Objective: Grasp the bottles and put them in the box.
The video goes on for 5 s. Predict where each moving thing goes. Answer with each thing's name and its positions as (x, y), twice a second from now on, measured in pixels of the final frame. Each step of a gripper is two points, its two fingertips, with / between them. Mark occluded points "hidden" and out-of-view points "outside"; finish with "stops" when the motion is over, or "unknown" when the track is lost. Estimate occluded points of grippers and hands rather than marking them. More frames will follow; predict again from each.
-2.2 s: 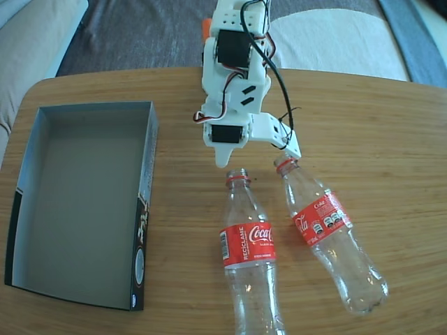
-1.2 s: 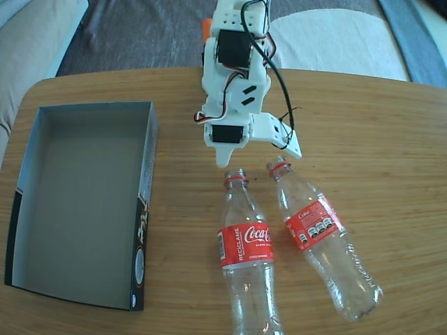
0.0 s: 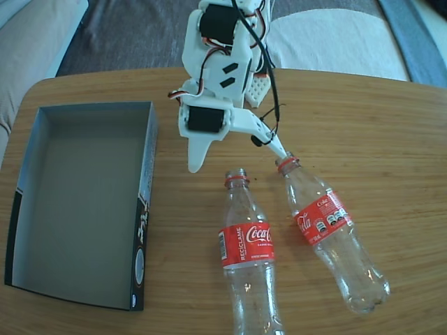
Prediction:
clear Coca-Cola bottle: (334, 236) (328, 239) (325, 241) (326, 240) stops
gripper: (196, 169)/(196, 169) (185, 172)/(194, 179) (178, 173)/(210, 178) (179, 170)/(237, 177) (203, 182)/(249, 178) (203, 201)/(245, 197) (218, 203)/(270, 197) (238, 204)/(288, 193) (227, 188)/(276, 179) (227, 184)/(276, 175) (225, 199)/(274, 191)

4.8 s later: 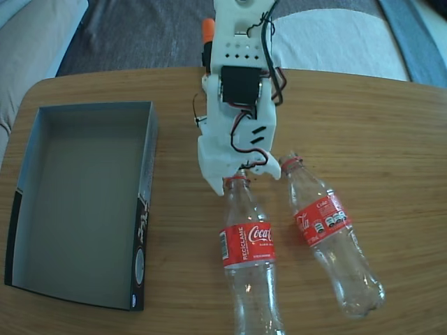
clear Coca-Cola bottle: (251, 259) (250, 260) (251, 259) (250, 259) (247, 260) (242, 260) (238, 260) (229, 261) (227, 262) (223, 267) (209, 263)
clear Coca-Cola bottle: (332, 237) (326, 241) (318, 245) (327, 240) (331, 238) (332, 237) (333, 236) (327, 240) (314, 247) (318, 246) (327, 240)
gripper: (226, 193)/(274, 183) (213, 197)/(263, 193) (202, 192)/(251, 191) (202, 193)/(251, 191) (201, 198)/(250, 196) (205, 198)/(253, 195) (207, 203)/(247, 200) (206, 204)/(221, 203) (205, 204)/(218, 203) (199, 213)/(214, 213) (195, 201)/(210, 200)

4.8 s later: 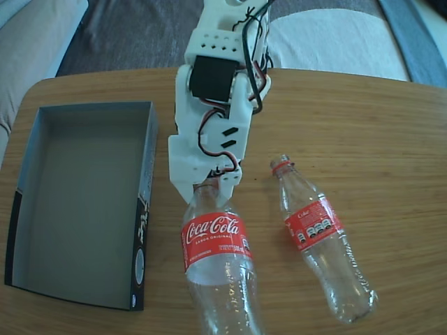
clear Coca-Cola bottle: (221, 268) (197, 257) (154, 239) (113, 219) (87, 192) (90, 196) (96, 199) (98, 201) (94, 203) stops
clear Coca-Cola bottle: (323, 243) (332, 237) (324, 242) (317, 246) (319, 245) (327, 240) (327, 240) (326, 241) (329, 239) (332, 238) (326, 241)
gripper: (199, 207)/(214, 206) (179, 190)/(194, 189) (138, 167)/(154, 167) (108, 140)/(122, 141) (99, 119)/(112, 120) (102, 129)/(115, 131) (107, 132)/(119, 134) (108, 134)/(120, 135) (108, 134)/(121, 136) (97, 137)/(109, 139) (96, 136)/(109, 138)

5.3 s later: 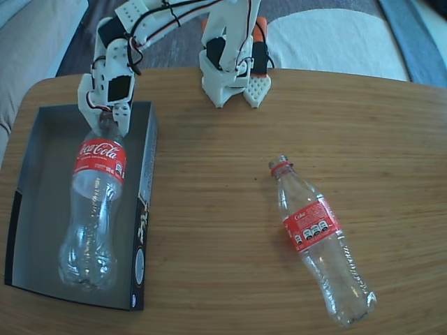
clear Coca-Cola bottle: (94, 204) (101, 204) (115, 205) (109, 207) (101, 207) (99, 209) (94, 217) (98, 219) (103, 220) (99, 219) (103, 219)
clear Coca-Cola bottle: (321, 244) (325, 241) (327, 240) (327, 240) (325, 241) (325, 241) (325, 241) (323, 242) (324, 242) (329, 240) (327, 240)
gripper: (102, 138)/(114, 140) (104, 138)/(116, 140) (113, 138)/(125, 139) (102, 140)/(115, 141) (97, 140)/(110, 141) (97, 140)/(110, 141) (83, 141)/(107, 149) (74, 145)/(99, 153) (74, 149)/(101, 163) (105, 140)/(137, 151) (206, 183)/(243, 187)

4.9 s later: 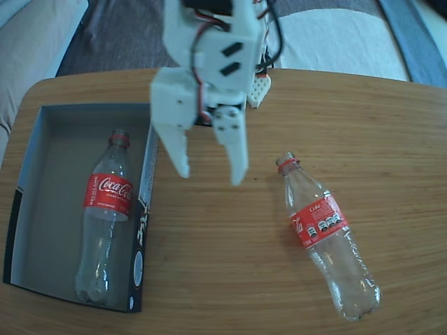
clear Coca-Cola bottle: (328, 240) (324, 241) (332, 238) (328, 240) (326, 241) (329, 239) (330, 239) (330, 239) (329, 239) (324, 242) (293, 262)
gripper: (187, 179)/(224, 185) (281, 176)/(313, 175) (304, 166)/(336, 166) (305, 169)/(345, 167) (303, 177)/(340, 166) (289, 181)/(326, 168) (279, 174)/(317, 162) (271, 167)/(310, 158) (272, 175)/(310, 167) (274, 180)/(311, 173) (263, 184)/(280, 182)

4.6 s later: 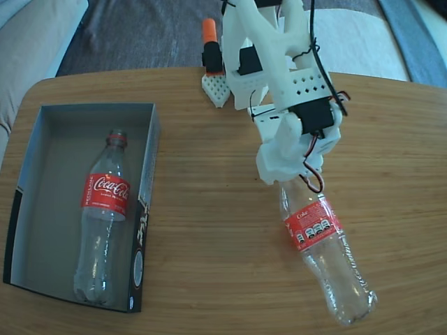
clear Coca-Cola bottle: (322, 243) (281, 270) (241, 297) (152, 291) (62, 261) (27, 210) (24, 179) (39, 172) (47, 184) (46, 189) (44, 192)
gripper: (272, 181)/(300, 176) (259, 185)/(275, 184) (227, 211)/(247, 214) (179, 217)/(199, 225) (106, 188)/(124, 200) (57, 124)/(71, 136) (48, 95)/(62, 104) (52, 88)/(67, 95) (59, 104)/(73, 111) (56, 114)/(69, 122) (53, 115)/(67, 123)

